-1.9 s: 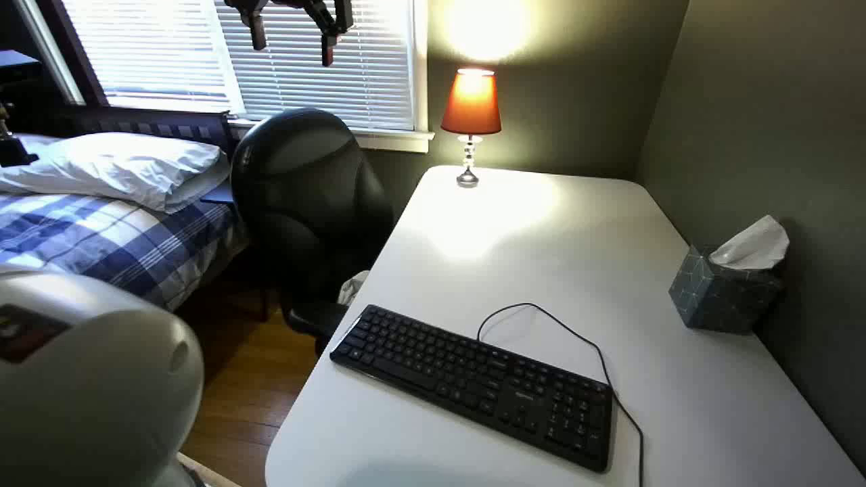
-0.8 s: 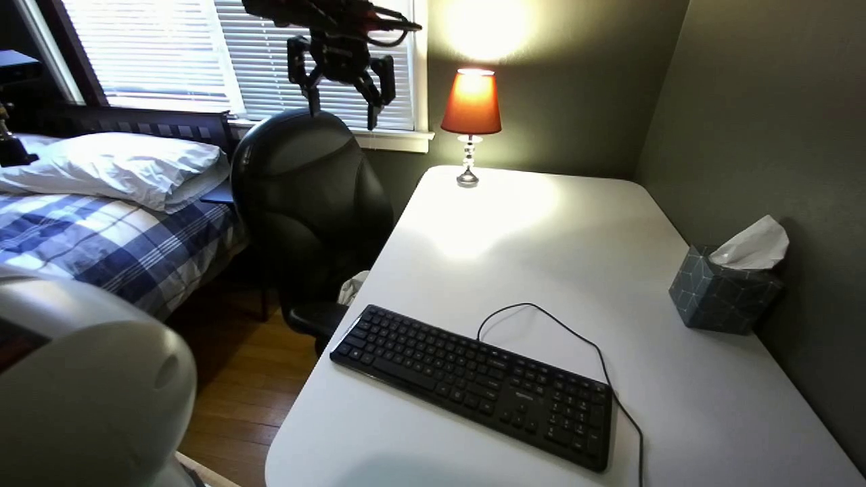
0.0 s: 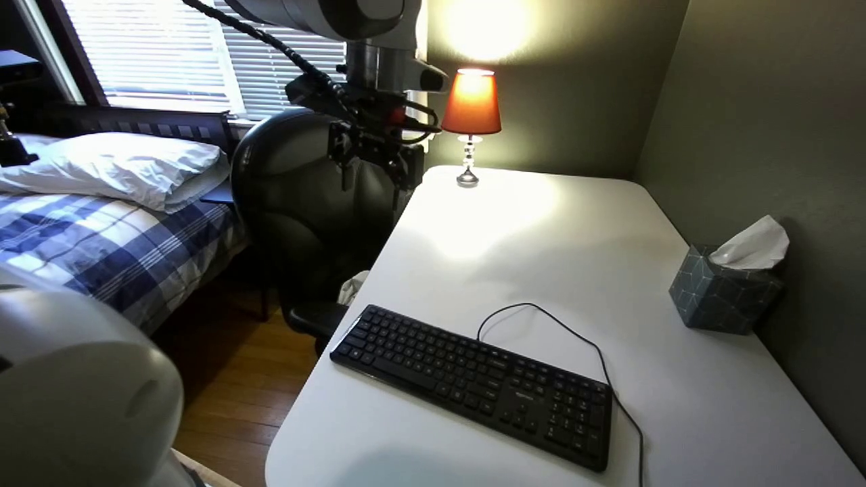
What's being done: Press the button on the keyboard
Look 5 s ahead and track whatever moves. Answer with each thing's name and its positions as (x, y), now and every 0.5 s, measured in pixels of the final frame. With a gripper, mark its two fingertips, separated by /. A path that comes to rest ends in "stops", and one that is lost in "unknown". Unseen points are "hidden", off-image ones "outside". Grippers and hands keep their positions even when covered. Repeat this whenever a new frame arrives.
gripper: (398, 209)/(351, 191) (412, 232)/(364, 217) (413, 234)/(365, 220) (414, 263)/(367, 249) (410, 292)/(366, 278) (407, 313)/(372, 303) (397, 325)/(388, 322) (395, 329)/(394, 329) stops

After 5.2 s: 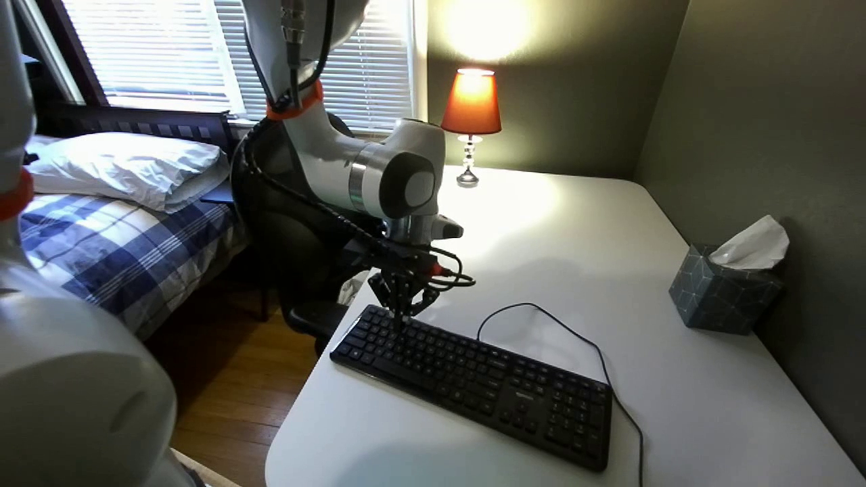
gripper: (400, 330)/(399, 330) (400, 328)/(400, 328) (402, 328)/(401, 328) (403, 329)/(402, 328) (403, 328)/(402, 328) (403, 328)/(402, 328) (404, 328)/(403, 328) (406, 321)/(406, 321) (416, 316)/(400, 311) (428, 311)/(388, 299) (429, 309)/(385, 297)

